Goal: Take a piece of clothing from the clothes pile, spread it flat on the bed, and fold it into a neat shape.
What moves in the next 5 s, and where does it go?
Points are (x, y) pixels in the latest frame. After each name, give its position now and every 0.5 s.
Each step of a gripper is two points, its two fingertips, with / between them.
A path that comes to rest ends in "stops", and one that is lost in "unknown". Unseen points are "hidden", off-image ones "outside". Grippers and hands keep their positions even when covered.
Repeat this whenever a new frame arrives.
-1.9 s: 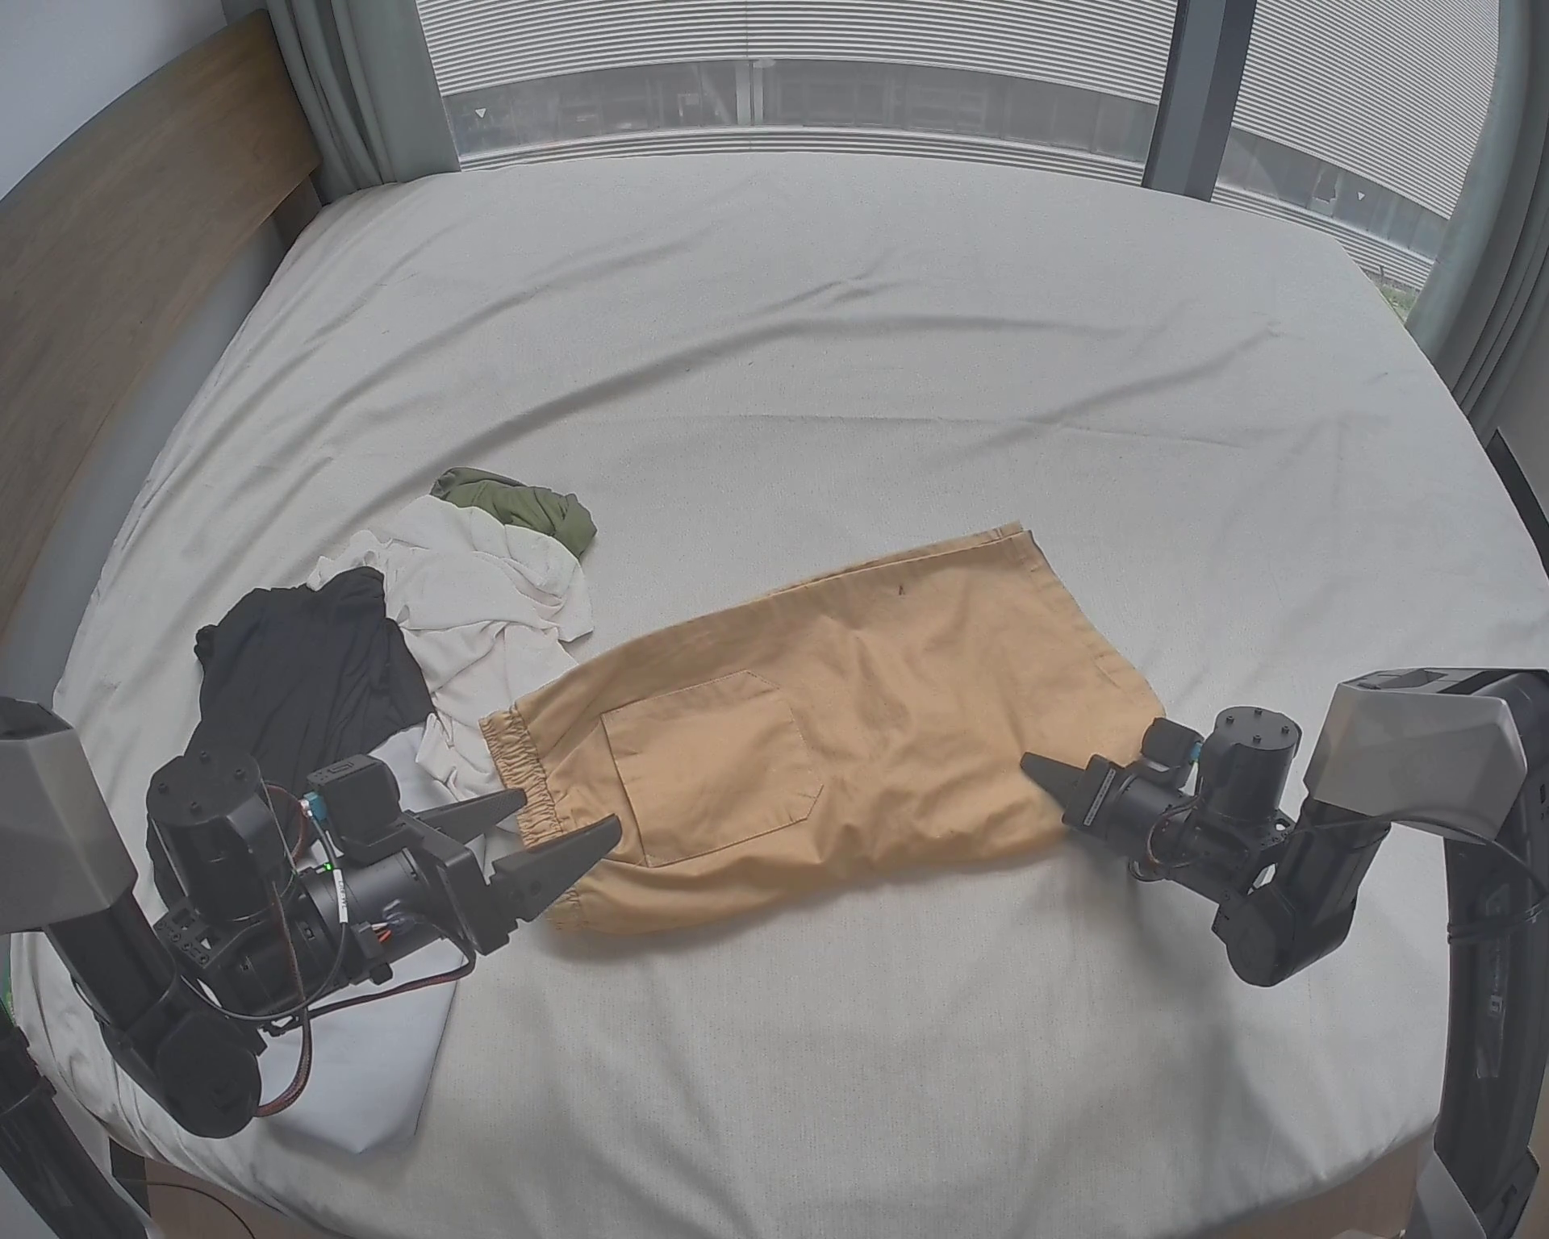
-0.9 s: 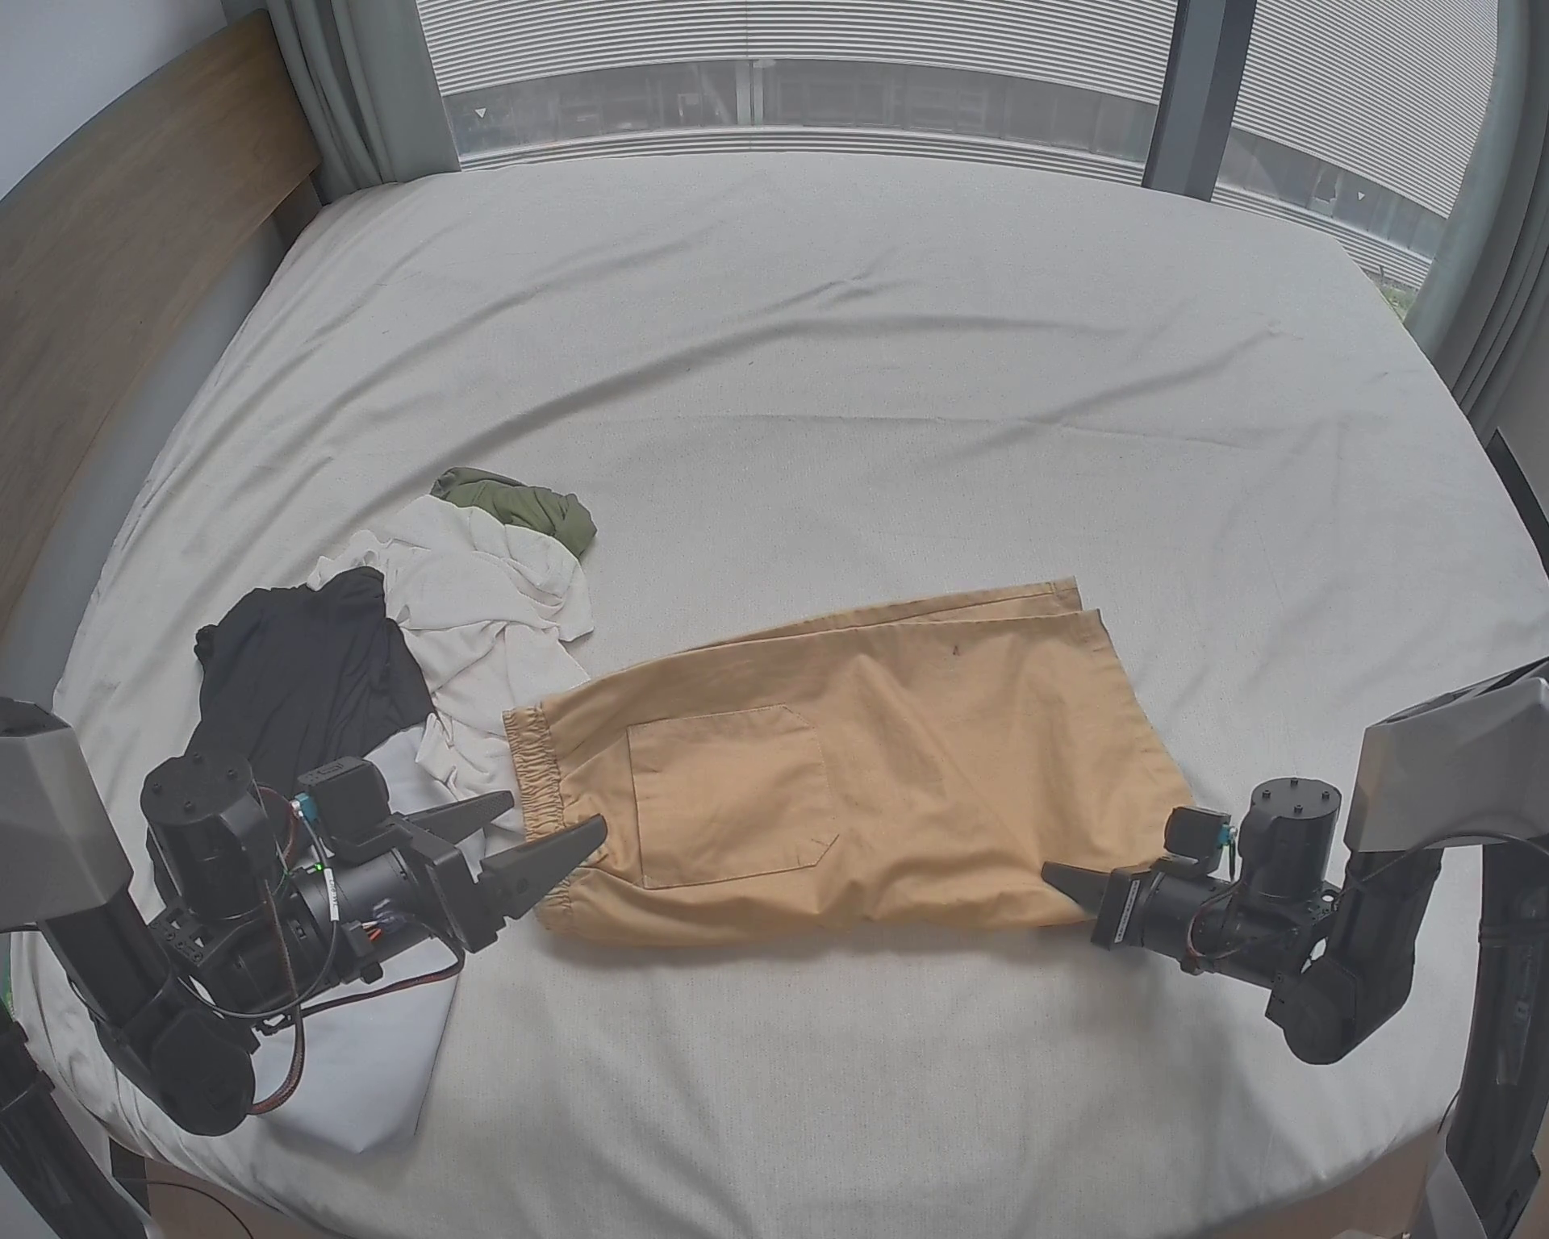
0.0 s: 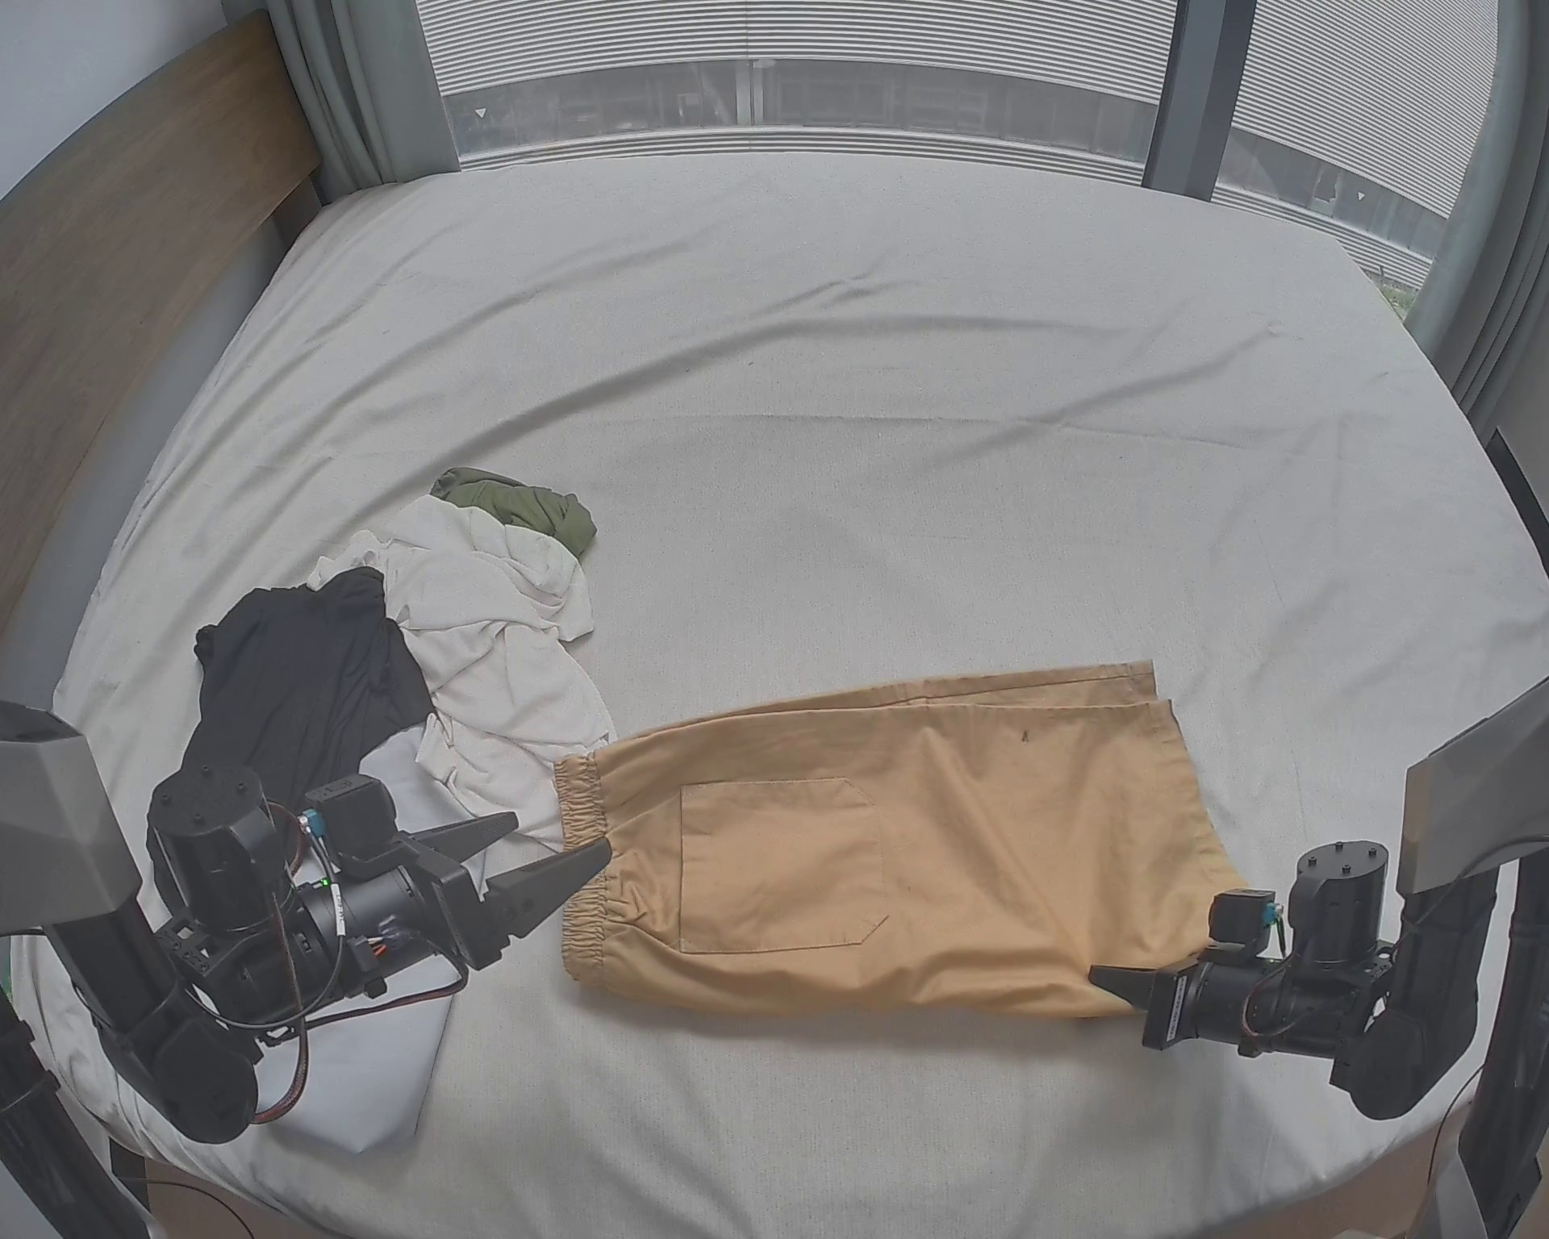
tan shorts: (910, 845) (923, 869) (929, 883) stops
robot's right gripper: (1097, 972)/(1104, 970) (1111, 1002)/(1118, 999) (1104, 1009)/(1133, 999) (1173, 933)/(1250, 929) (1218, 782)/(1288, 788) (1168, 702)/(1238, 708) (1149, 725)/(1218, 730) (1179, 728)/(1184, 728) (1182, 712)/(1187, 712) (1146, 728)/(1213, 731) (1165, 734)/(1187, 735)

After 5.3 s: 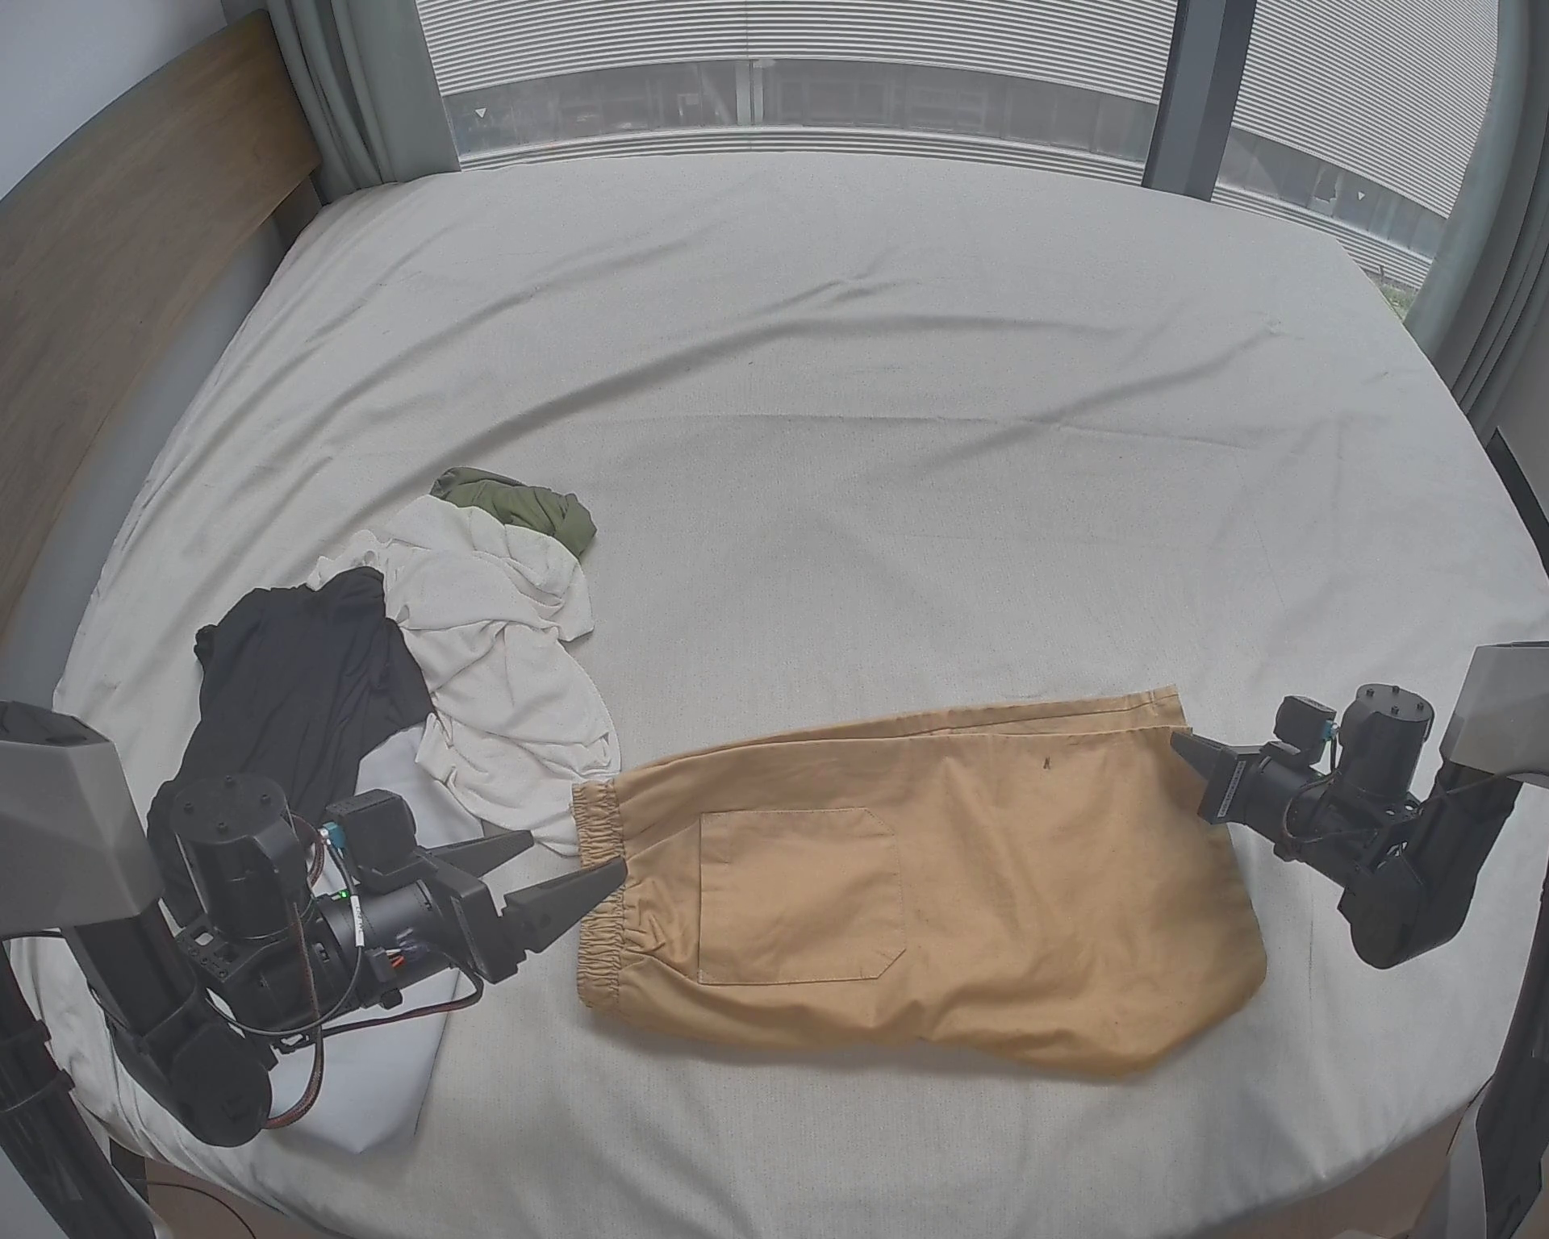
tan shorts: (929, 881) (927, 879) (927, 876) (927, 878) (927, 878) (927, 878) (927, 878) (927, 877) (927, 876) (903, 874) (844, 864)
robot's left gripper: (529, 835)/(619, 866) (531, 842)/(621, 872) (533, 851)/(623, 880) (541, 878)/(630, 905) (555, 920)/(643, 943) (581, 928)/(666, 940) (614, 929)/(696, 931) (641, 918)/(716, 899) (665, 898)/(675, 895) (630, 878)/(640, 875) (551, 841)/(560, 836)
robot's right gripper: (1177, 728)/(1181, 728) (1181, 684)/(1184, 684) (1176, 678)/(1179, 678) (1150, 673)/(1217, 677) (1173, 640)/(1240, 649) (1176, 631)/(1242, 641) (1173, 633)/(1239, 642) (1169, 638)/(1236, 646) (1169, 639)/(1236, 648) (1167, 648)/(1234, 655) (1167, 652)/(1234, 659)

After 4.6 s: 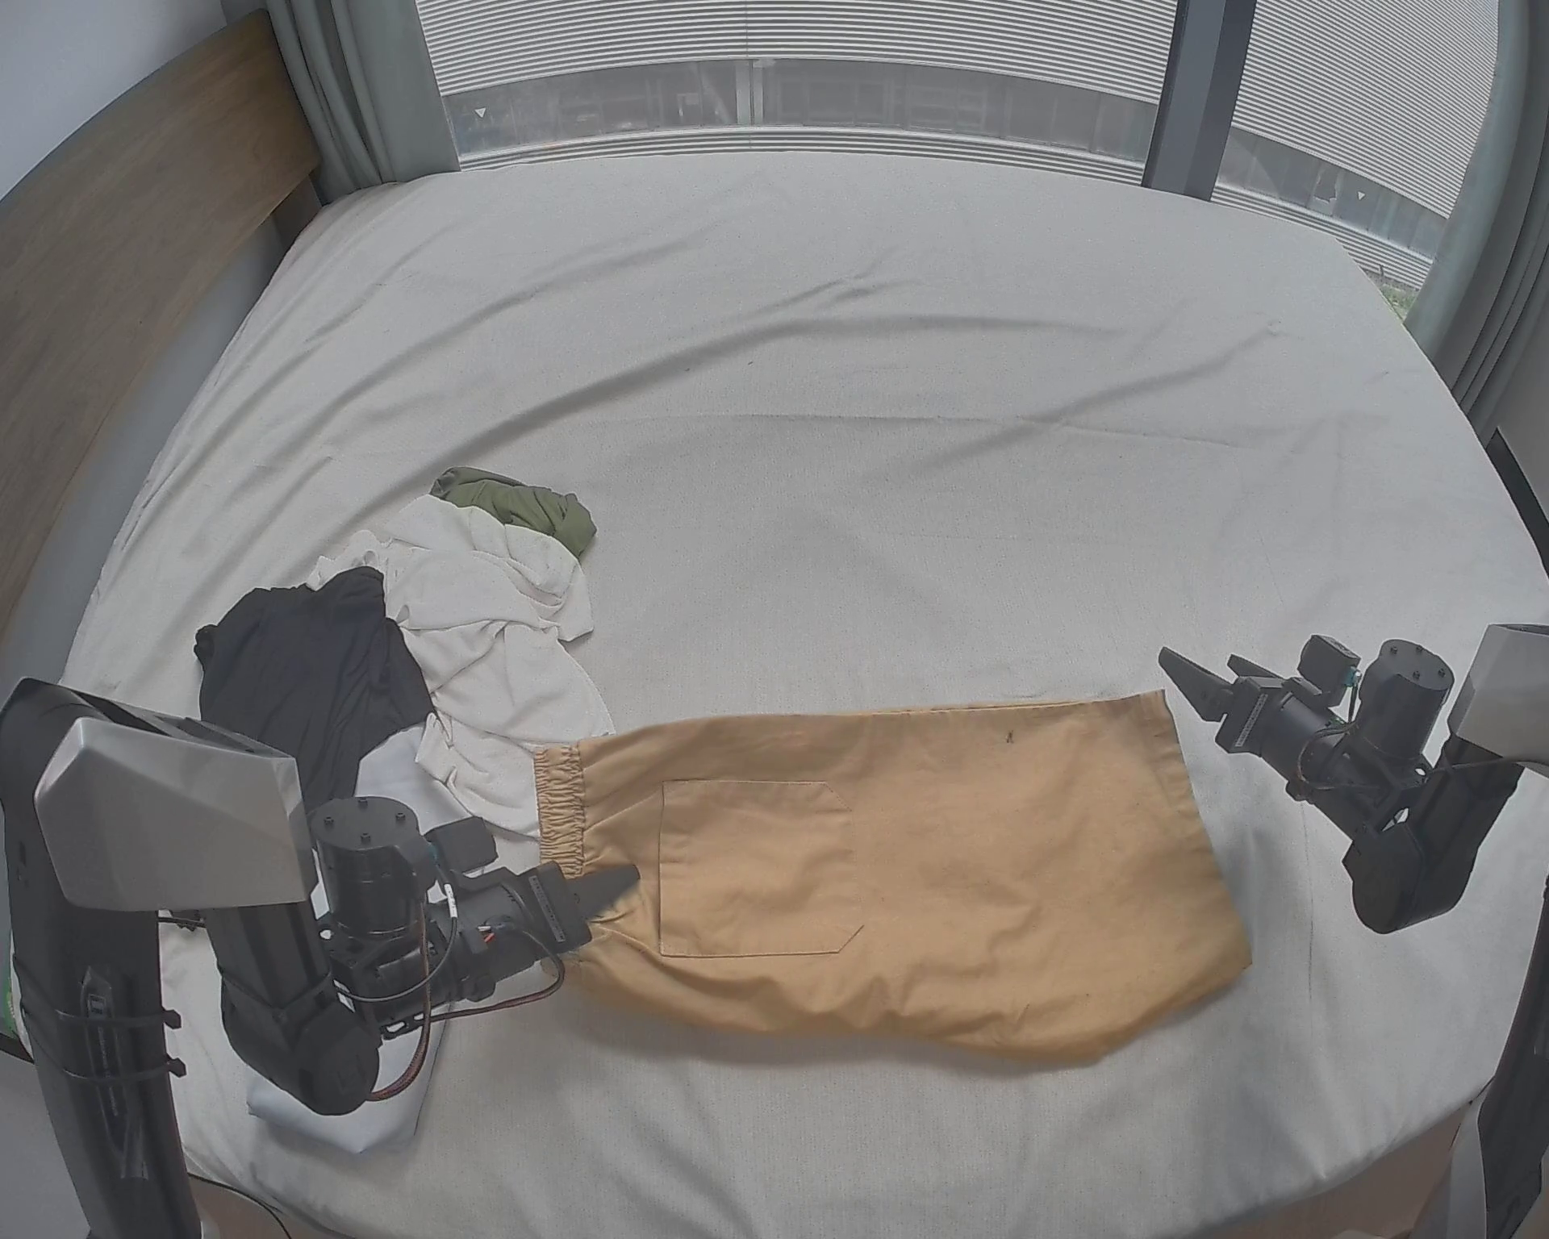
tan shorts: (898, 874) (830, 861) (777, 852) (759, 850) (791, 853) (831, 854) (862, 852) (887, 848) (916, 849) (929, 858) (932, 863)
robot's left gripper: (616, 872)/(626, 868) (536, 835)/(544, 830) (482, 816)/(489, 810) (470, 814)/(476, 808) (561, 835)/(568, 831) (668, 830)/(678, 826) (730, 813)/(739, 810) (820, 800)/(829, 796) (909, 799)/(920, 795) (974, 831)/(984, 828) (975, 850)/(998, 843)

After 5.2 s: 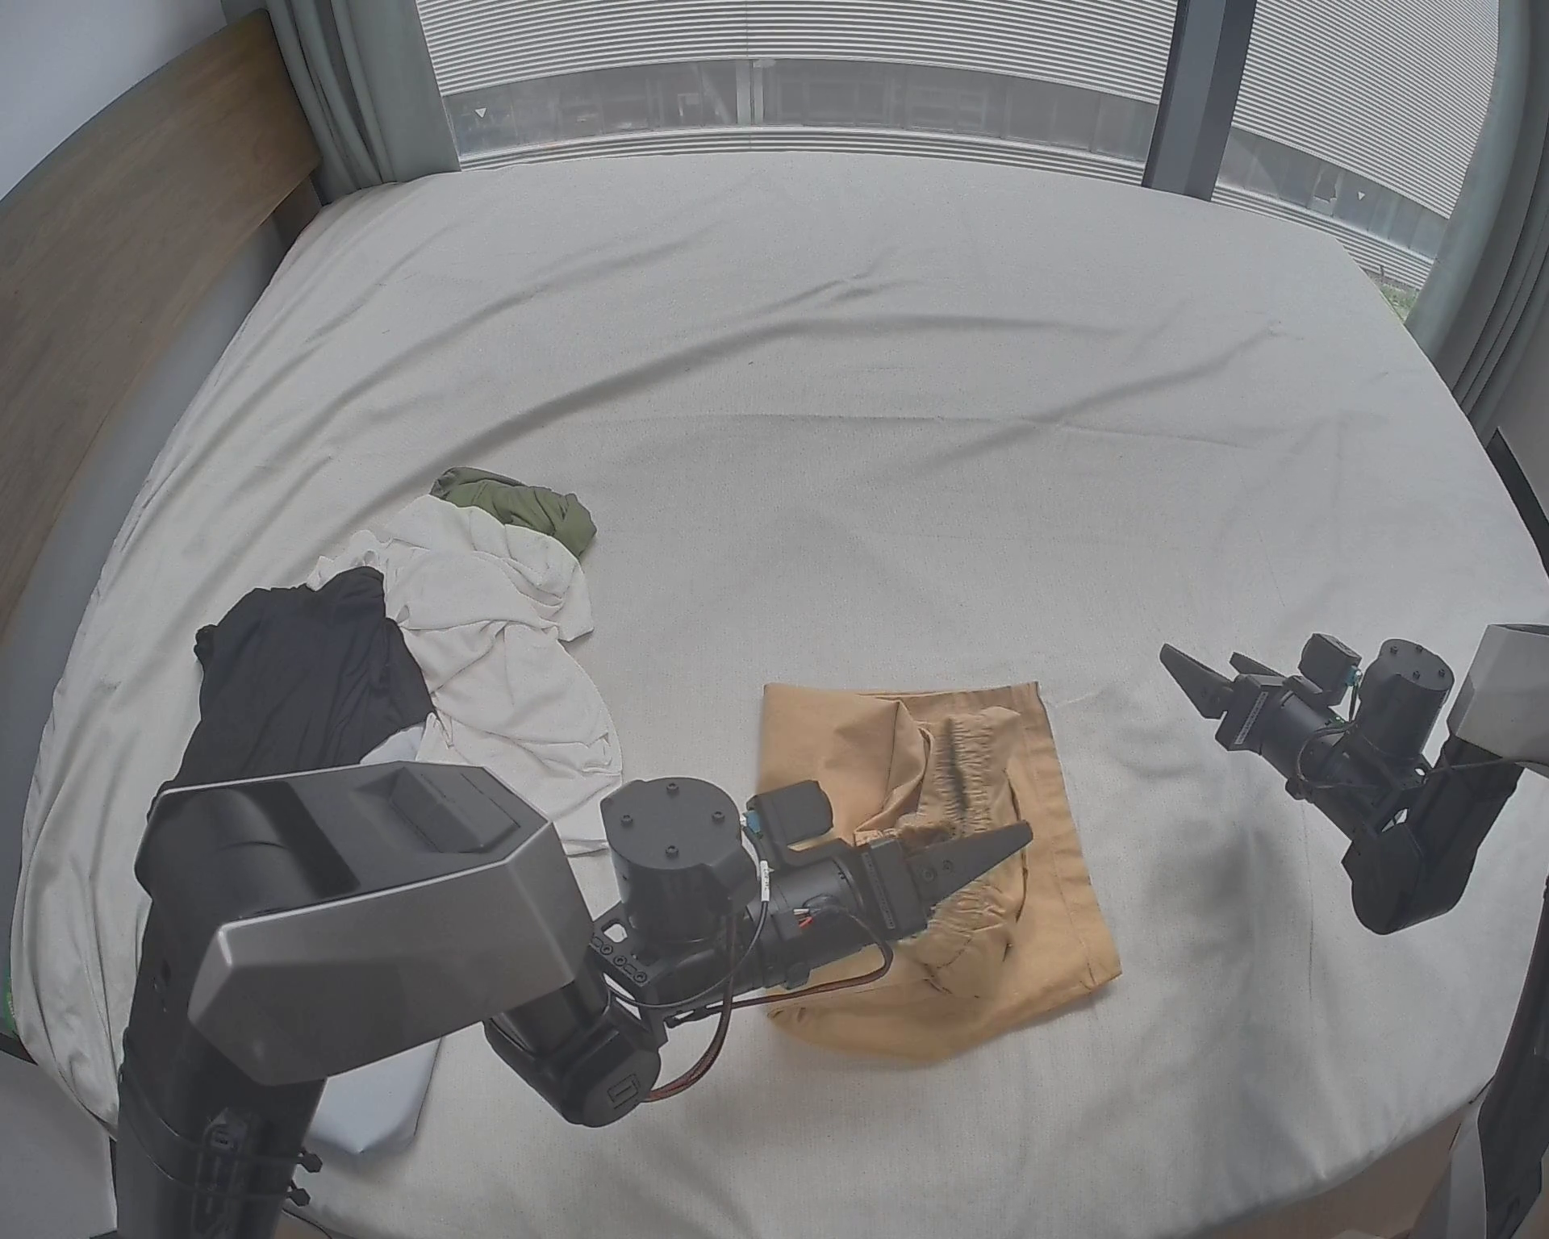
robot's left gripper: (955, 847)/(1028, 825) (911, 835)/(988, 808) (783, 793)/(858, 766) (692, 782)/(772, 773) stops
robot's right gripper: (1169, 644)/(1237, 652) (1163, 653)/(1231, 660) (1091, 709)/(1159, 701) (1021, 780)/(1091, 747) (968, 852)/(1041, 808) (963, 853)/(1036, 808) (945, 912)/(1019, 850) (938, 924)/(1014, 867) (945, 881)/(992, 851) (990, 845)/(994, 843) (1055, 771)/(1058, 770)

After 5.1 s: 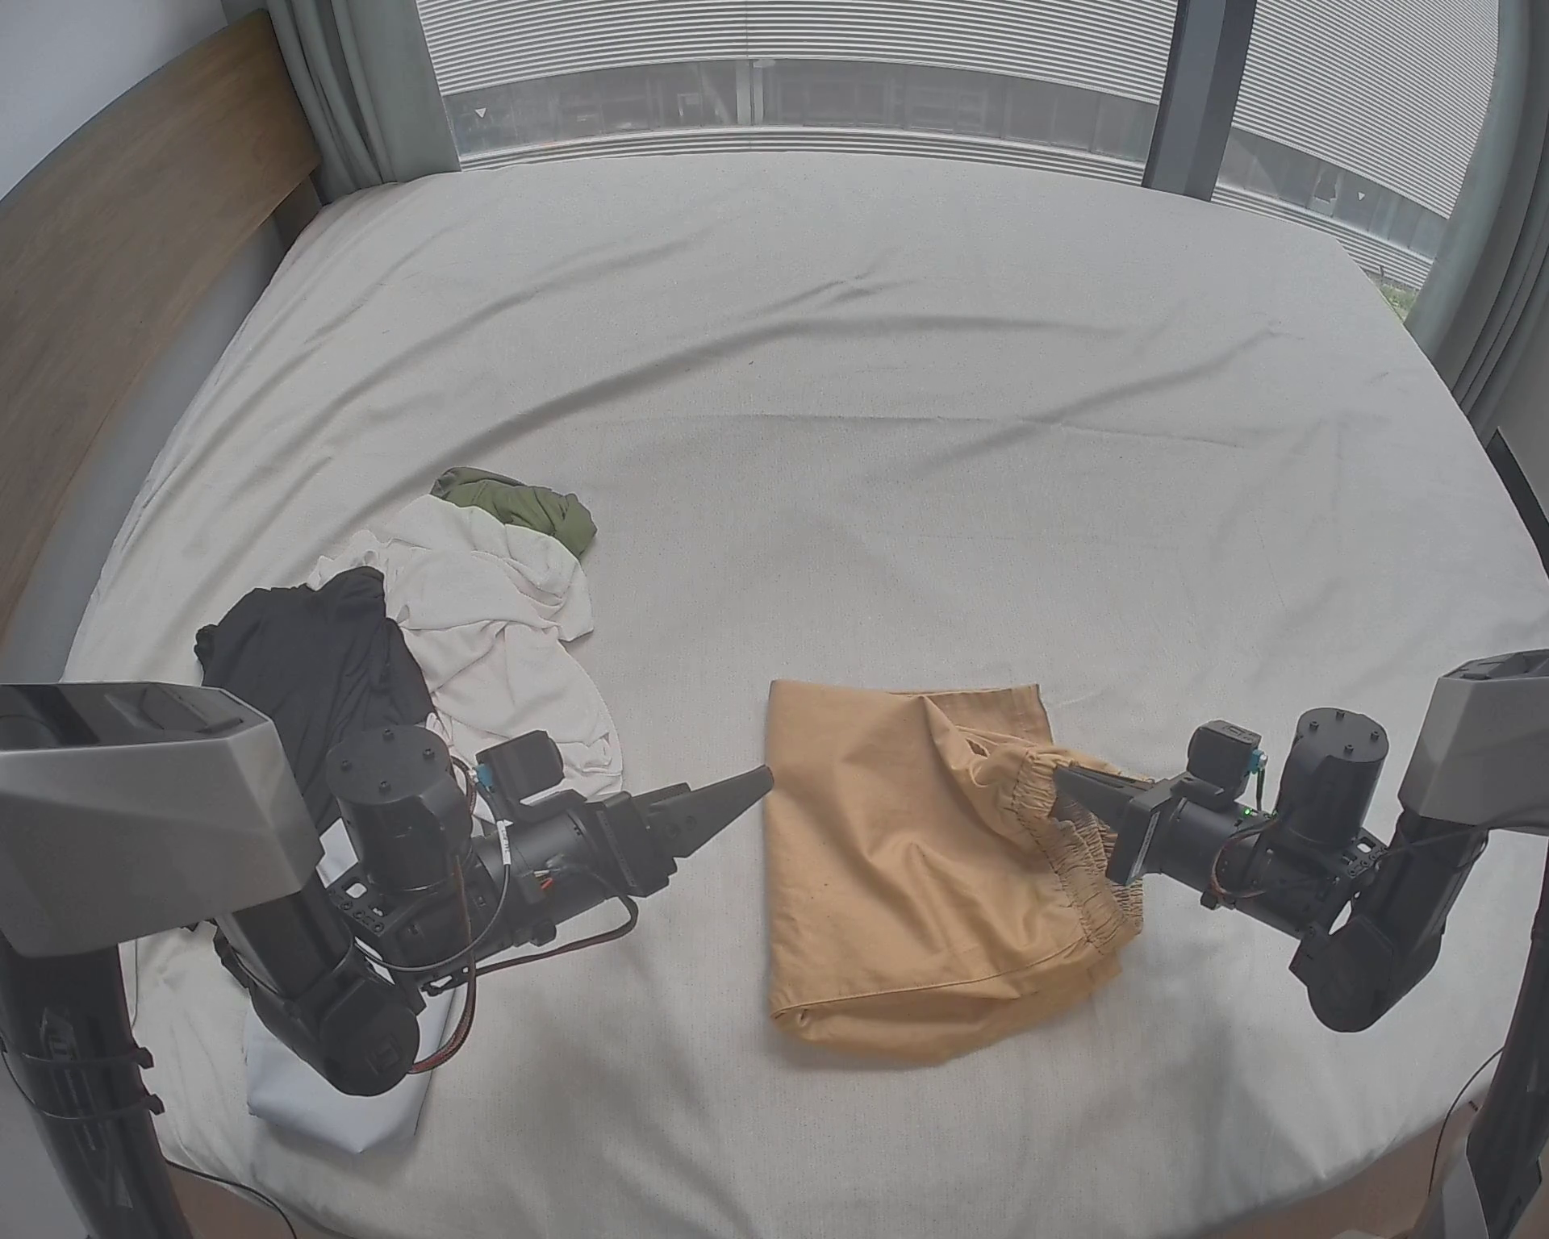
robot's right gripper: (1066, 762)/(1070, 761) (1121, 724)/(1125, 723) (1099, 739)/(1160, 728) (1098, 759)/(1172, 746) (1131, 748)/(1205, 736) (1115, 837)/(1184, 811) (1101, 898)/(1171, 871) (1064, 929)/(1133, 909) (1030, 914)/(1094, 911) (992, 913)/(1054, 917) (1010, 921)/(1023, 922)

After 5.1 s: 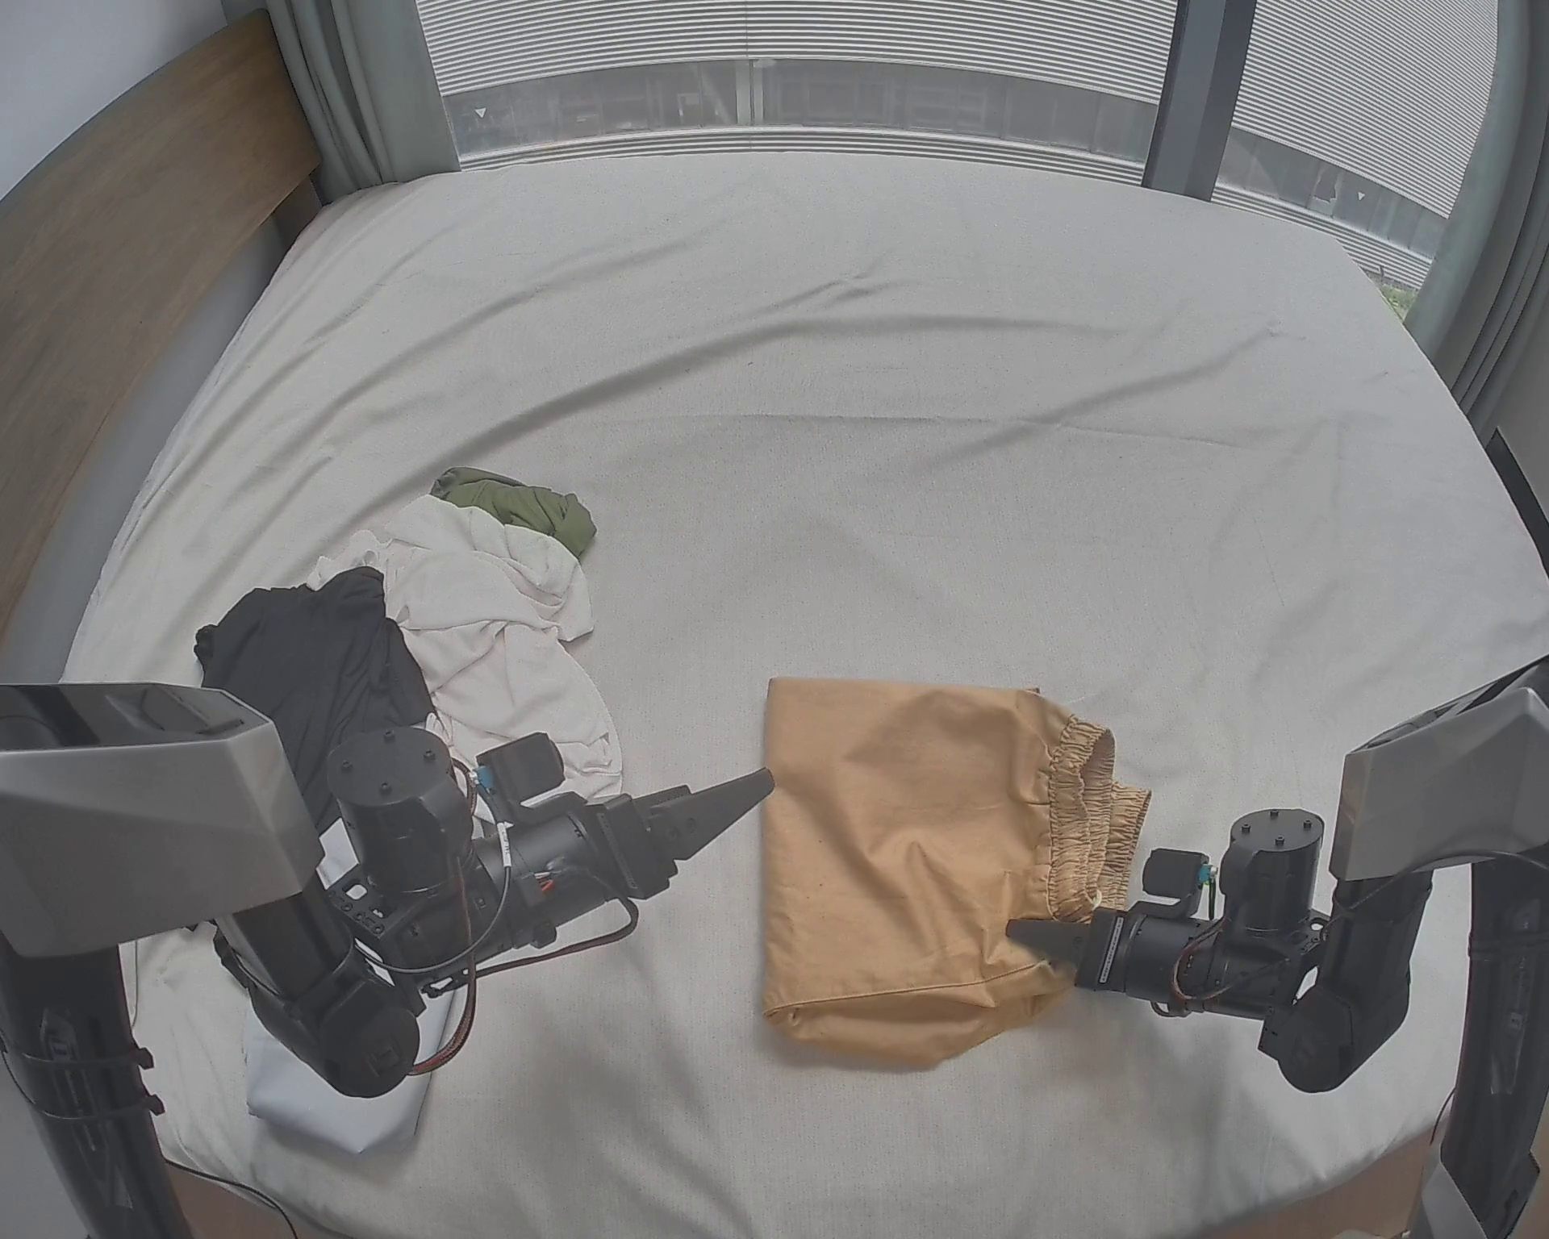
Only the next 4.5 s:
tan shorts: (937, 864) (929, 861) (931, 843) (933, 787) (931, 702) (925, 615) (944, 542) (913, 476) (888, 423) (886, 419)
robot's left gripper: (686, 789)/(765, 780) (685, 786)/(764, 776) (682, 783)/(762, 773) (668, 753)/(747, 741) (644, 724)/(721, 708) (636, 723)/(712, 708) (556, 700)/(627, 682) (527, 701)/(600, 692) (528, 705)/(601, 698) (530, 712)/(602, 705)
robot's right gripper: (1011, 922)/(1021, 923) (999, 900)/(1008, 901) (1003, 847)/(1011, 848) (1005, 751)/(1011, 753) (994, 612)/(999, 617) (973, 521)/(979, 528) (983, 447)/(989, 456) (953, 378)/(960, 389) (928, 317)/(935, 329) (921, 373)/(929, 382)

